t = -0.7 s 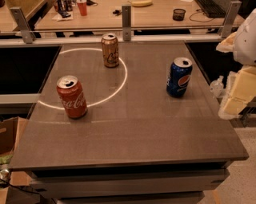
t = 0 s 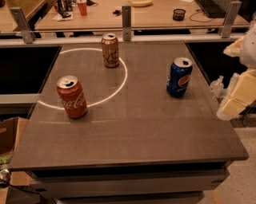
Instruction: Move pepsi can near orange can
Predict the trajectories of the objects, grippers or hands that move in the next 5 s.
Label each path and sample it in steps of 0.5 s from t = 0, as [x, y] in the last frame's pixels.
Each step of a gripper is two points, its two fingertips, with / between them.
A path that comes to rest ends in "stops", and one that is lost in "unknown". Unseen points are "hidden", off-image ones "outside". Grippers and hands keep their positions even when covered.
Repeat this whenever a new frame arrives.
robot gripper: [222, 116]/[225, 52] [215, 132]/[233, 82] [215, 133]/[240, 90] [218, 126]/[246, 87] [222, 119]/[253, 84] [204, 113]/[240, 77] [189, 106]/[226, 74] [177, 99]/[214, 71] [171, 95]/[206, 68] [166, 92]/[199, 65] [160, 86]/[190, 64]

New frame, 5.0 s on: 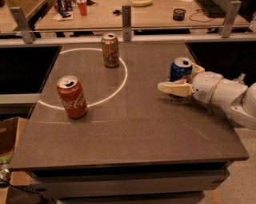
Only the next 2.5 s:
blue pepsi can: [179, 77] [175, 72] [168, 68] [155, 63] [142, 61] [131, 60]
robot gripper: [160, 86]/[190, 64] [159, 78]/[185, 63] [156, 72]/[177, 61] [144, 67]/[164, 56] [132, 64]/[150, 53] [121, 63]/[138, 53]

